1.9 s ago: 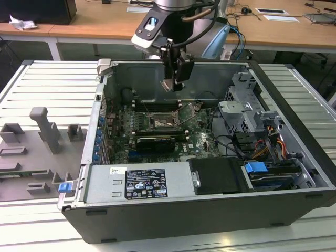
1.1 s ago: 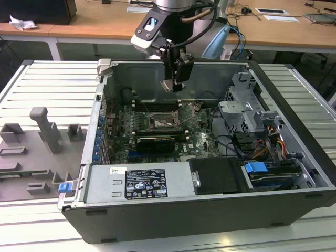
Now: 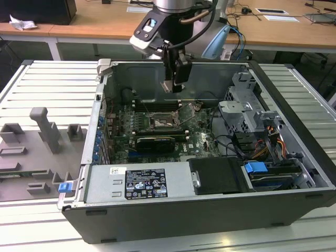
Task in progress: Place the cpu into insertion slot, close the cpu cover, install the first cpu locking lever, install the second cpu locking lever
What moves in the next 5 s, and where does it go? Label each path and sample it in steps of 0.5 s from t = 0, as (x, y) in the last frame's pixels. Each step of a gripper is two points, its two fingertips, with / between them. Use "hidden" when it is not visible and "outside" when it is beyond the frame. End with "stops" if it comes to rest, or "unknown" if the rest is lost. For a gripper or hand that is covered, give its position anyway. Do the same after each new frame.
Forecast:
square silver CPU: (173, 86) (173, 86) (173, 87) (173, 87) (173, 89) (173, 90) (173, 92) (173, 93) (173, 95) (172, 96) (172, 98)
gripper: (176, 94)/(170, 83) (176, 95)/(170, 84) (176, 95)/(170, 84) (175, 95)/(171, 85) (175, 97)/(171, 86) (174, 98)/(171, 87) (174, 100)/(171, 89) (174, 101)/(171, 90) (173, 103)/(171, 92) (173, 104)/(171, 93) (173, 106)/(170, 95)

